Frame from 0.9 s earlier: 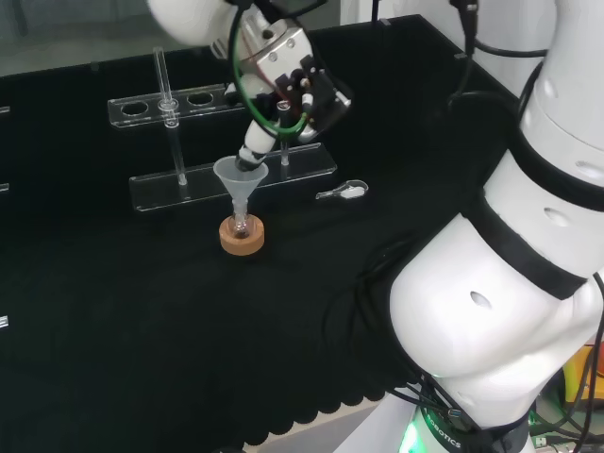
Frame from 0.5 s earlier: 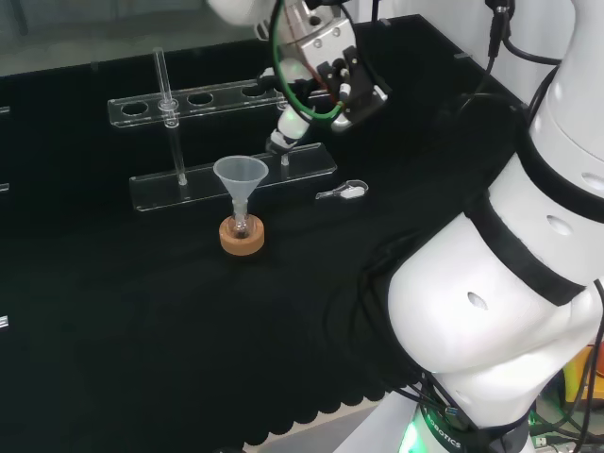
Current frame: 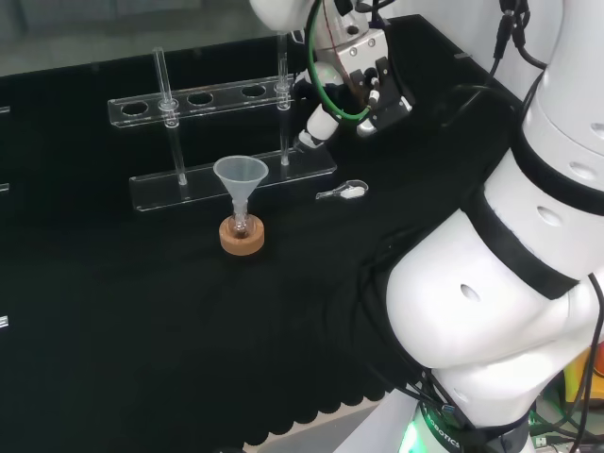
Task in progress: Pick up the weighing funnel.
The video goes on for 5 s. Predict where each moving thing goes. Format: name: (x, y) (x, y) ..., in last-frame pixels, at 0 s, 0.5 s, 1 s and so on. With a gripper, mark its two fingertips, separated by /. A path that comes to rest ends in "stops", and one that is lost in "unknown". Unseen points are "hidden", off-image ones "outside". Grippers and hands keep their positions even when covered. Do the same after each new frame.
white two-finger robot gripper: (298, 147)/(292, 93) (322, 167)/(316, 119) (337, 178)/(332, 135) (350, 192)/(345, 152) (356, 202)/(351, 164) (353, 206)/(348, 169) (353, 208)/(348, 171) (353, 208)/(348, 171) (352, 208)/(348, 172) stops

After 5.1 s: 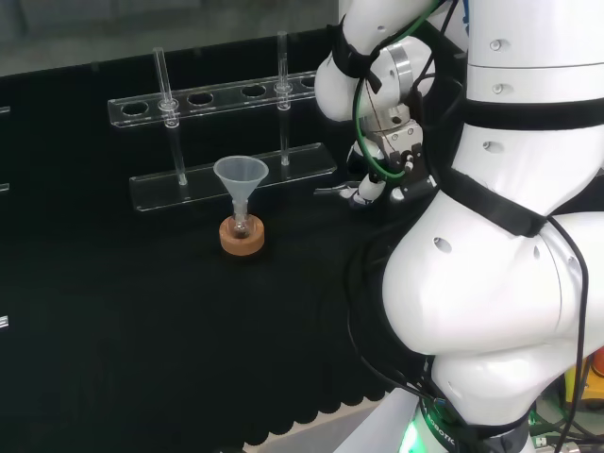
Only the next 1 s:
clear glass weighing funnel with white powder: (343, 190) (344, 182) (345, 174)
white two-finger robot gripper: (353, 205)/(349, 177) (354, 197)/(351, 169) (356, 188)/(353, 161)

